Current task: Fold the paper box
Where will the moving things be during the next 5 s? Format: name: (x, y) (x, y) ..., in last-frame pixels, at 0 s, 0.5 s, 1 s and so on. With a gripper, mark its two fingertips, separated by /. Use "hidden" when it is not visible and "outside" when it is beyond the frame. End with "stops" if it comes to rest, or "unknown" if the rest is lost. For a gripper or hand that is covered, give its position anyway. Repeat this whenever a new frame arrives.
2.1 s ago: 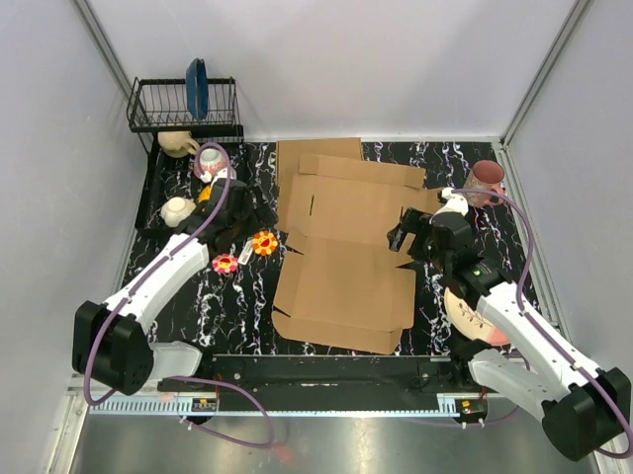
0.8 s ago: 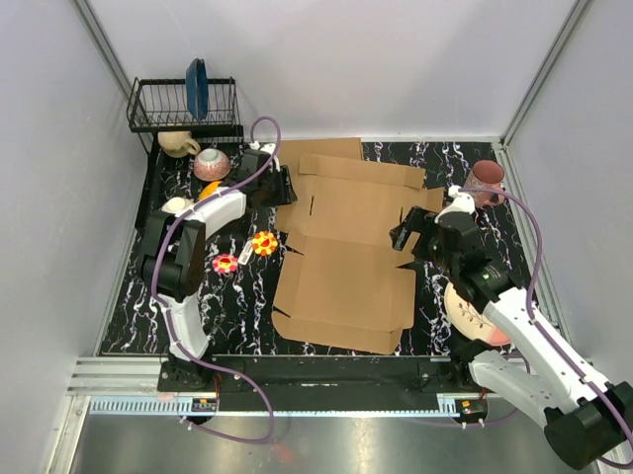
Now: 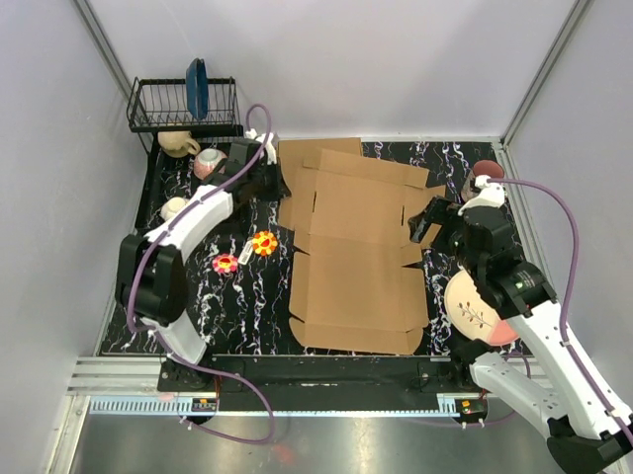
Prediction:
unfolded brown cardboard box: (358, 251) (354, 273) (338, 307) (337, 307) (337, 307) (337, 307) (339, 314) (340, 324) (340, 333) (345, 348) (349, 356)
robot's left gripper: (290, 194)/(290, 194) (277, 222)/(277, 222) (261, 214)/(280, 214) (285, 206)/(297, 205) (286, 205)/(297, 203) (293, 210)/(294, 210) (307, 213)/(307, 213) (311, 215)/(311, 215) (299, 228)/(299, 228) (302, 253)/(302, 253) (310, 262)/(310, 262)
robot's right gripper: (412, 219)/(445, 227) (408, 238)/(441, 245) (403, 244)/(435, 251) (390, 241)/(420, 248) (381, 239)/(411, 246) (379, 238)/(408, 245) (380, 240)/(409, 246) (383, 240)/(412, 247) (388, 215)/(419, 222) (370, 226)/(399, 228) (349, 240)/(373, 232)

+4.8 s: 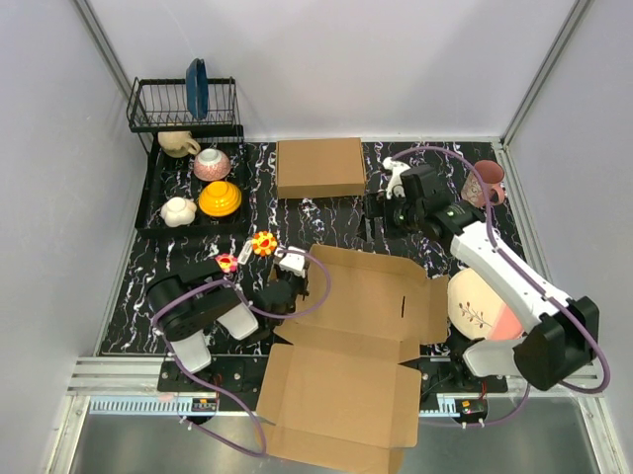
unfolded brown cardboard box: (349, 356) (349, 356) (349, 356) (340, 351) (330, 346) stops
robot's left gripper: (308, 261)/(308, 261) (309, 262)/(309, 262) (308, 261)/(308, 261) (307, 261)/(307, 261) (302, 239)/(319, 244) (265, 216)/(287, 215) (257, 236)/(278, 233) (262, 259)/(277, 258) (265, 277)/(280, 277) (271, 298)/(283, 299) (299, 299)/(299, 299)
robot's right gripper: (357, 234)/(384, 228) (342, 242)/(364, 230) (329, 249)/(348, 235) (337, 260)/(344, 254) (343, 248)/(346, 246) (351, 258)/(353, 256) (355, 255)/(357, 253) (357, 262)/(358, 260) stops

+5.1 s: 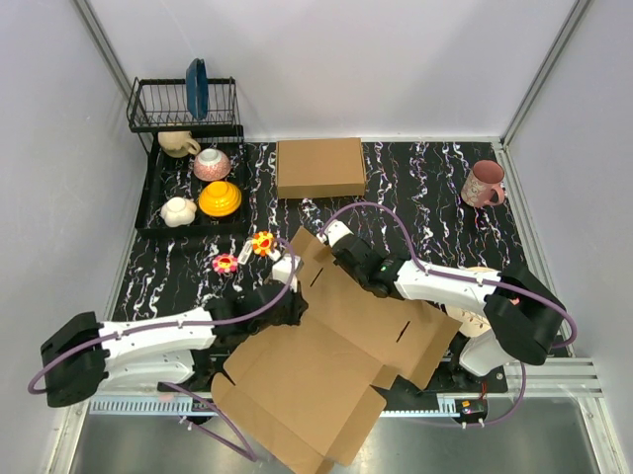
unfolded brown cardboard box: (329, 348) (329, 348) (329, 348) (332, 348) (334, 349) (330, 348) (329, 346) (331, 329) (331, 299) (341, 307) (343, 312)
robot's left gripper: (306, 304)/(306, 304) (290, 287)/(309, 292) (265, 306)/(281, 307) (288, 310)/(290, 310) (302, 322)/(305, 324) (287, 282)/(314, 291) (261, 243)/(286, 242) (285, 239)/(300, 240) (275, 231)/(294, 230) (262, 230)/(281, 226) (262, 240)/(279, 236)
robot's right gripper: (360, 262)/(362, 260) (360, 262)/(362, 260) (360, 262)/(362, 260) (359, 262)/(361, 260) (361, 262)/(363, 261) (360, 262)/(361, 261) (358, 259)/(359, 258) (362, 252)/(362, 251) (364, 216)/(364, 216) (345, 233)/(345, 233) (354, 235)/(354, 235)

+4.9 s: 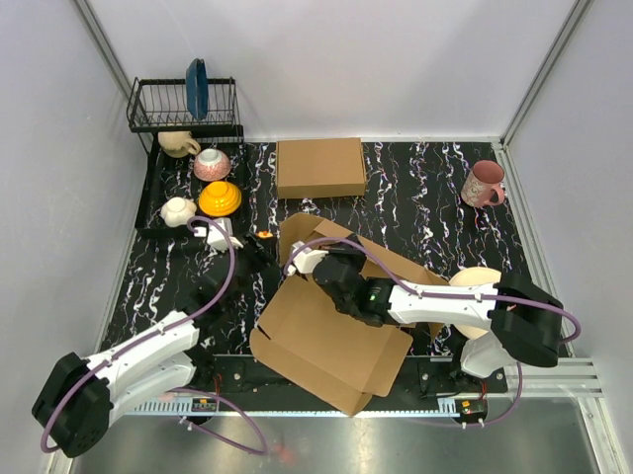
unfolded brown cardboard box: (343, 311) (343, 314) (343, 316) (336, 324) (346, 320) (354, 323) (354, 326) stops
robot's left gripper: (257, 242)/(274, 237) (272, 238)/(288, 236) (290, 237)/(293, 237) (294, 237)/(295, 237) (302, 244)/(302, 244) (312, 262)/(312, 262) (320, 266)/(320, 266) (324, 266)/(324, 266) (337, 279)/(337, 280) (334, 284)/(336, 285) (310, 269)/(318, 272)
robot's right gripper: (352, 234)/(352, 234) (357, 237)/(357, 237) (357, 239)/(357, 239) (359, 241)/(359, 241) (365, 238)/(365, 238) (368, 245)/(368, 245) (374, 253)/(374, 253) (378, 255)/(378, 255) stops

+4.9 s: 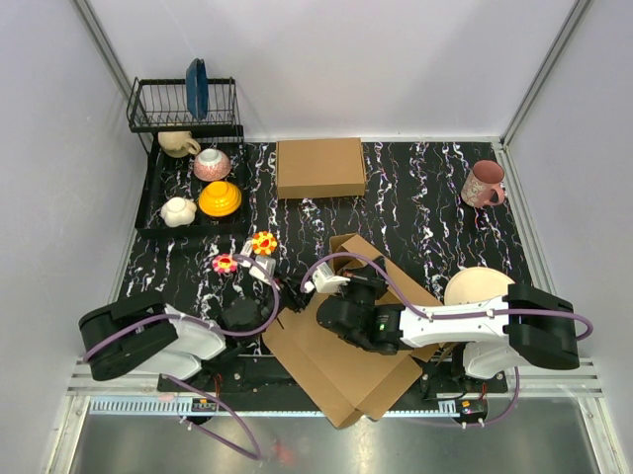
robot's left gripper: (311, 273)/(319, 276) (315, 259)/(326, 262) (318, 263)/(330, 266) (309, 237)/(317, 237) (332, 251)/(333, 251) (342, 262)/(344, 263) (320, 264)/(328, 267) (321, 261)/(341, 272) (335, 260)/(352, 271) (345, 254)/(358, 264) (354, 255)/(355, 257)

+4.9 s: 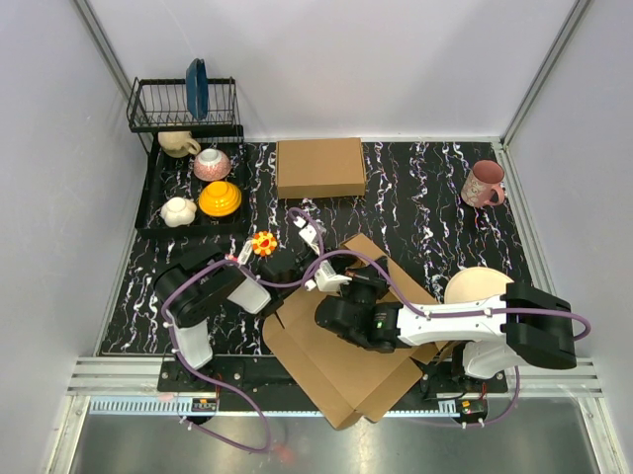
unfolded brown cardboard box: (355, 331) (353, 330) (356, 320) (357, 314) (359, 314) (361, 316) (363, 314) (363, 314) (358, 309) (358, 300) (358, 291)
robot's left gripper: (353, 255)/(356, 257) (352, 254)/(352, 254) (349, 242)/(350, 242) (334, 235)/(334, 235) (328, 247)/(329, 247) (325, 250)/(326, 251) (320, 253)/(323, 254) (321, 258)/(321, 259) (317, 251)/(317, 251) (310, 249)/(310, 249) (311, 248)/(311, 248)
robot's right gripper: (382, 257)/(382, 257) (369, 264)/(379, 252) (359, 267)/(383, 245) (356, 258)/(393, 238) (360, 216)/(368, 214) (339, 234)/(339, 234) (333, 234)/(333, 234) (333, 235)/(333, 235) (340, 232)/(358, 228) (408, 225)/(433, 225) (414, 251)/(432, 254)

